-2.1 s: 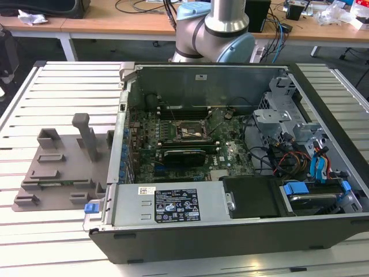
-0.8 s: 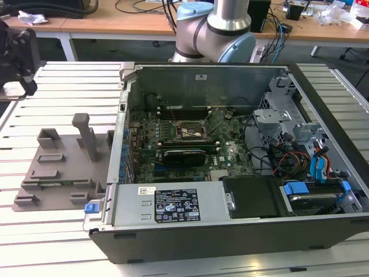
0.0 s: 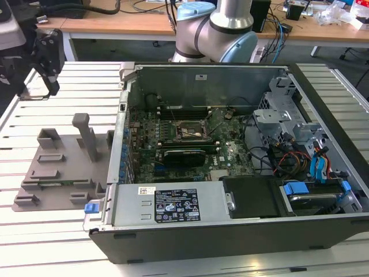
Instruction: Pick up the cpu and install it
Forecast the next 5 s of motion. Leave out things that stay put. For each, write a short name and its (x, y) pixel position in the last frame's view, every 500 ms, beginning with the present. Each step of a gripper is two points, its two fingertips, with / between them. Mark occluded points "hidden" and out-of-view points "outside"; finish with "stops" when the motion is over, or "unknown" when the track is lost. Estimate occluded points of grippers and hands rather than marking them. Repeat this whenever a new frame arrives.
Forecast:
silver square CPU: (36, 91) (45, 91) (59, 91) (75, 91) (86, 91) (105, 91) (122, 92) (137, 93) (150, 95) (163, 96) (174, 96)
gripper: (57, 95)/(30, 96) (69, 95)/(42, 96) (82, 94)/(55, 95) (95, 94)/(68, 95) (107, 94)/(81, 95) (120, 94)/(94, 95) (138, 94)/(112, 95) (152, 97)/(127, 98) (161, 99)/(136, 100) (174, 99)/(150, 100) (185, 99)/(161, 100)

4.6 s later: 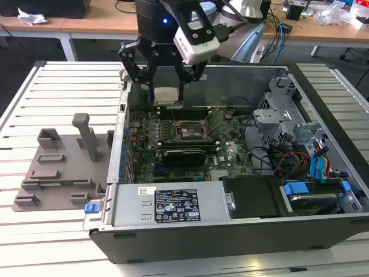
silver square CPU: (166, 96) (176, 96) (183, 97) (188, 98) (189, 98) (190, 100) (191, 103) (192, 106) (192, 108) stops
gripper: (177, 99)/(153, 100) (187, 99)/(164, 100) (197, 99)/(174, 100) (199, 100)/(177, 101) (200, 100)/(178, 101) (201, 102)/(179, 103) (201, 105)/(180, 105) (202, 108)/(181, 108) (202, 111)/(182, 111) stops

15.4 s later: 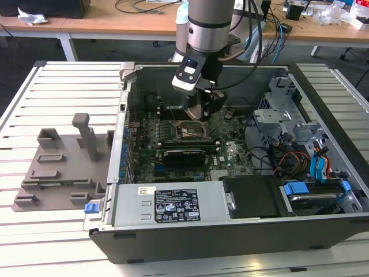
silver square CPU: (195, 113) (195, 113) (195, 113) (195, 113) (195, 113) (195, 114) (195, 115) (195, 117) (195, 118) (195, 120) (194, 122)
gripper: (204, 120)/(193, 109) (203, 120)/(193, 109) (202, 121)/(194, 109) (201, 121)/(195, 109) (200, 122)/(196, 109) (200, 122)/(196, 110) (200, 123)/(196, 111) (199, 125)/(196, 113) (199, 127)/(195, 114) (198, 129)/(195, 116) (198, 130)/(195, 118)

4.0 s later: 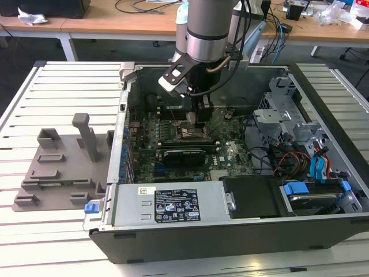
silver square CPU: (195, 118) (195, 120) (194, 122) (194, 124) (194, 125) (194, 127) (194, 128) (193, 128) stops
gripper: (199, 127)/(195, 114) (198, 129)/(195, 116) (198, 130)/(195, 118) (198, 131)/(195, 119) (196, 133)/(194, 121) (196, 134)/(193, 122) (195, 136)/(193, 124) (195, 136)/(193, 124) (193, 136)/(191, 124) stops

